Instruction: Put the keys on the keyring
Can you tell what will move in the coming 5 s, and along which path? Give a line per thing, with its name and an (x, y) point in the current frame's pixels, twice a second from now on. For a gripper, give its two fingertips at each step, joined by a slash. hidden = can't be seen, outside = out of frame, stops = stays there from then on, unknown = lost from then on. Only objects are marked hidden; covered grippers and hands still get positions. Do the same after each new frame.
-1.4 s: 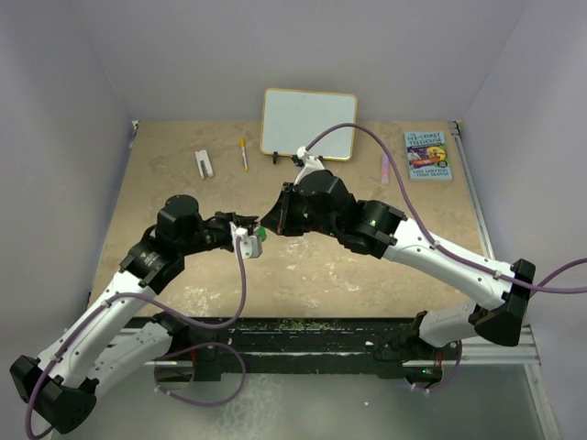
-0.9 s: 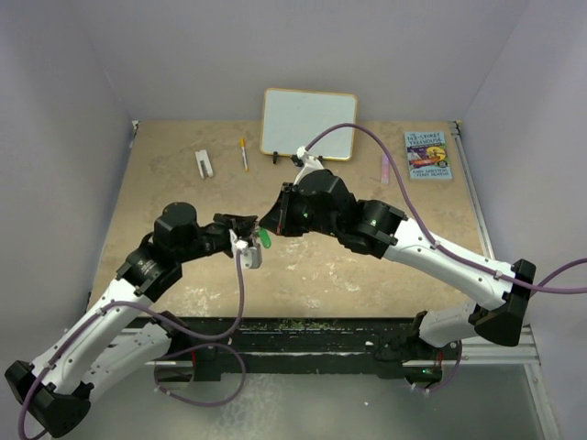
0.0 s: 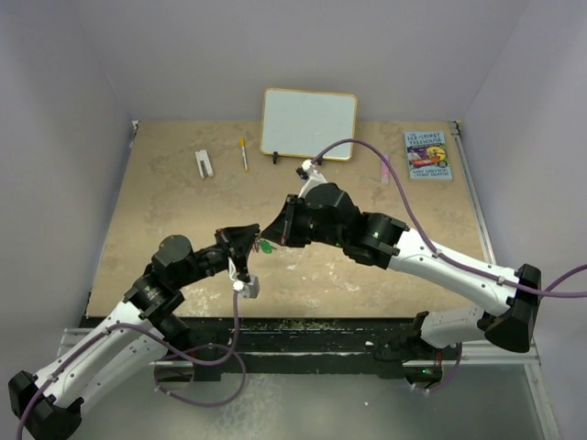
key with green tag: (267, 247) (268, 252) (270, 258) (264, 257) (256, 254) (256, 254) (257, 254) (261, 253) (265, 254) stops
robot's right gripper: (263, 233)/(263, 233) (265, 238)/(265, 238) (277, 244)/(277, 244) (264, 246)/(264, 246) (252, 244)/(252, 244) (253, 243)/(253, 243) (254, 241)/(254, 241) (259, 240)/(259, 240) (260, 237)/(260, 237) (262, 237)/(262, 237) (268, 238)/(272, 238)

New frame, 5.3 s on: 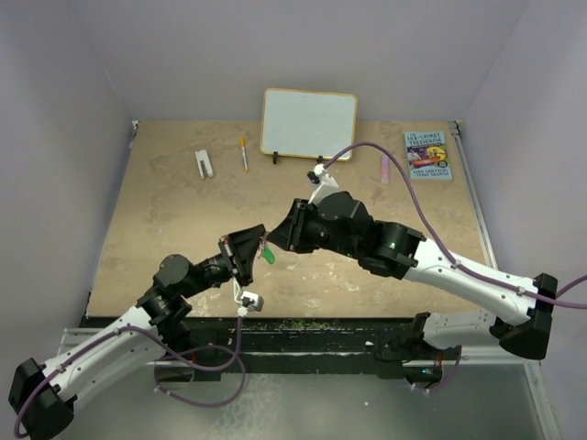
robot's right gripper: (268, 236)/(272, 236) (274, 252)/(285, 248) (279, 262)/(288, 258) (269, 248)/(273, 246) (276, 243)/(280, 242) (269, 250)/(273, 249) (267, 250)/(270, 249) (270, 262)/(273, 259) (268, 267)/(270, 261) (259, 270)/(260, 266) (263, 266)/(263, 266)

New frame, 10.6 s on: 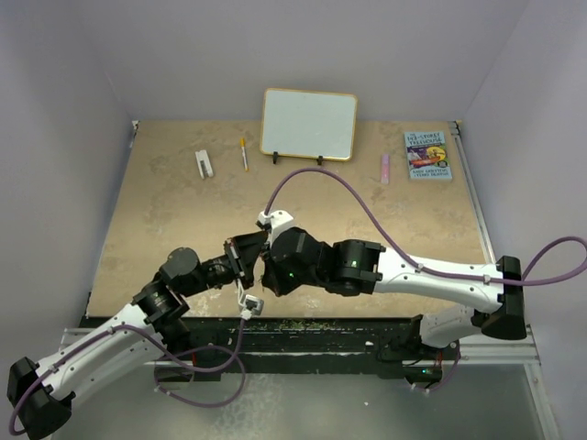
key with green tag: hidden (270, 269) (270, 263) (267, 261) (267, 251) (264, 244) (261, 243) (262, 246) stops
robot's right gripper: (264, 279)/(264, 279) (280, 269)/(280, 269) (271, 266)/(271, 266) (265, 257)/(265, 257) (268, 246)/(268, 246) (263, 247)/(263, 247) (260, 241)/(260, 241) (258, 245)/(258, 245) (266, 251)/(266, 251) (261, 244)/(261, 244) (258, 249)/(258, 249)

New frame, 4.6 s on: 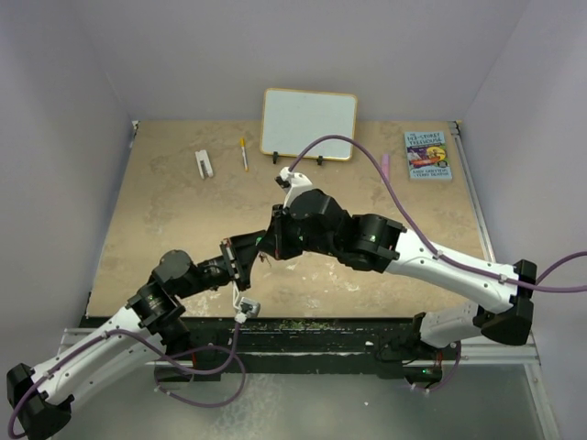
key with green tag: (260, 246) (262, 250) (264, 250) (269, 257) (282, 265) (299, 270) (322, 279) (335, 284) stops
robot's left gripper: (267, 233)/(267, 234) (268, 234)/(268, 235) (267, 233)/(267, 234) (267, 231)/(267, 232) (266, 228)/(266, 229) (256, 222)/(256, 223) (256, 224)/(256, 225) stops
robot's right gripper: (259, 244)/(259, 244) (259, 250)/(259, 250) (264, 254)/(264, 254) (269, 257)/(269, 257) (276, 257)/(276, 257) (309, 268)/(309, 268) (324, 272)/(326, 273) (332, 274)/(340, 276) (332, 276)/(337, 276) (327, 276)/(332, 277) (325, 279)/(331, 282)

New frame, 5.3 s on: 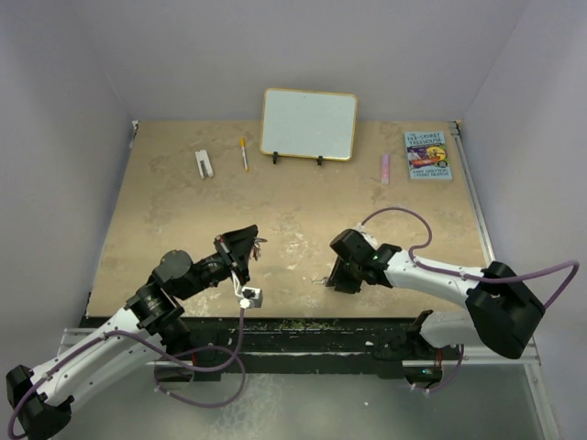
key with green tag: (331, 283) (331, 283) (331, 283) (331, 281) (329, 278) (328, 271) (305, 253) (264, 268) stops
robot's right gripper: (327, 284)/(334, 287) (328, 280)/(335, 283) (329, 278)/(334, 281) (334, 278)/(338, 280) (331, 274)/(331, 274) (334, 266)/(334, 266) (306, 249)/(306, 249) (266, 259)/(266, 259) (261, 254)/(261, 254) (259, 257)/(259, 257) (268, 254)/(268, 254)

